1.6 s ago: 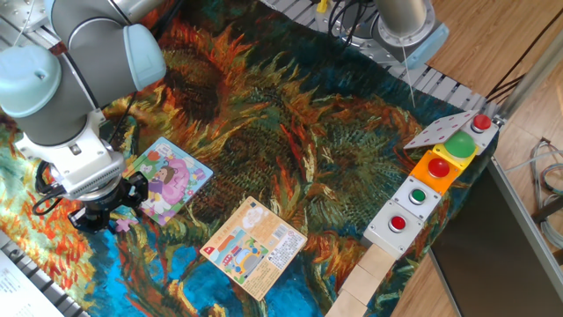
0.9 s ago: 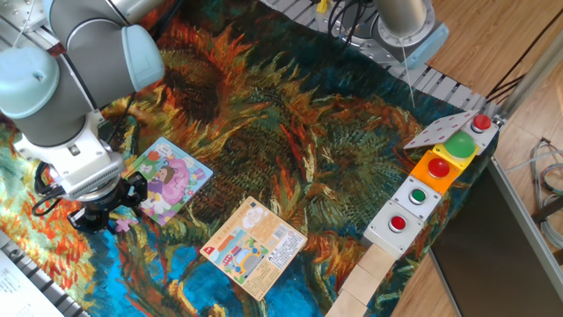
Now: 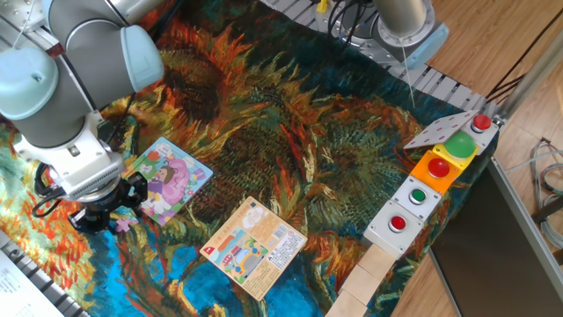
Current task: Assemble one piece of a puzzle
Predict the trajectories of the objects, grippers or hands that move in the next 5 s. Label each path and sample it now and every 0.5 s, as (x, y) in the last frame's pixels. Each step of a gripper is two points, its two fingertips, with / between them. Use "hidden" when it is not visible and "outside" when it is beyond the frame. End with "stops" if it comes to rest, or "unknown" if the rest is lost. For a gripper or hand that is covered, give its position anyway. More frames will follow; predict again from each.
gripper: (137, 214)/(113, 230) (126, 222)/(124, 224) (129, 218)/(118, 225) (136, 212)/(108, 231) (140, 209)/(103, 233) (141, 207)/(102, 234) (141, 206)/(102, 233) (140, 207)/(101, 234) (138, 213)/(102, 239) stops

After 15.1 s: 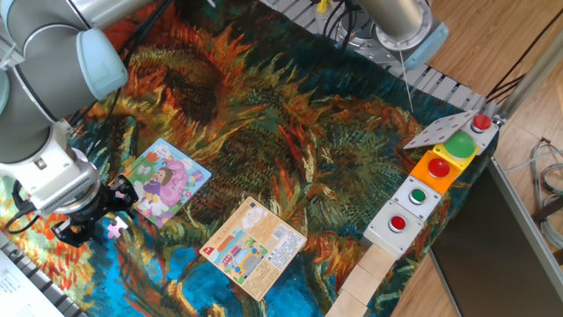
gripper: (131, 215)/(101, 239) (133, 214)/(100, 241) (134, 214)/(102, 242) (133, 214)/(102, 243) (135, 215)/(104, 242) (138, 214)/(107, 241) (142, 209)/(111, 236) (139, 210)/(108, 234) (139, 211)/(110, 233) (134, 207)/(107, 228) (128, 211)/(102, 231)

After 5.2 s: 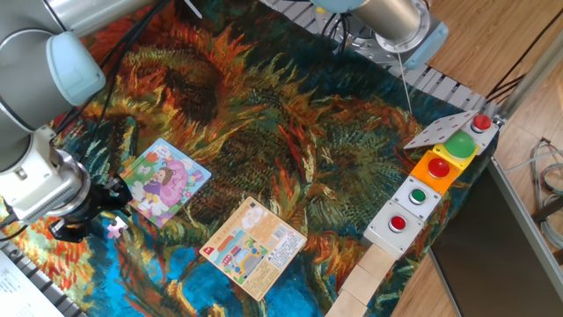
gripper: (127, 213)/(102, 233) (127, 216)/(103, 235) (126, 216)/(102, 236) (127, 216)/(103, 235) (128, 216)/(104, 235) (128, 216)/(105, 235) (128, 216)/(106, 234) (129, 217)/(108, 234) (128, 219)/(112, 232) (126, 221)/(113, 232) (123, 223)/(117, 228)

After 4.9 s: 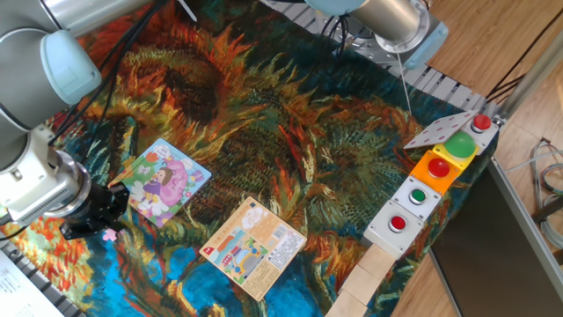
gripper: (123, 223)/(117, 228) (123, 223)/(118, 227) (128, 225)/(117, 233) (131, 232)/(120, 240) (132, 231)/(121, 240) (133, 229)/(122, 237) (133, 228)/(122, 237) (132, 229)/(121, 237) (130, 231)/(123, 236) (127, 232)/(125, 234) (132, 228)/(120, 237)

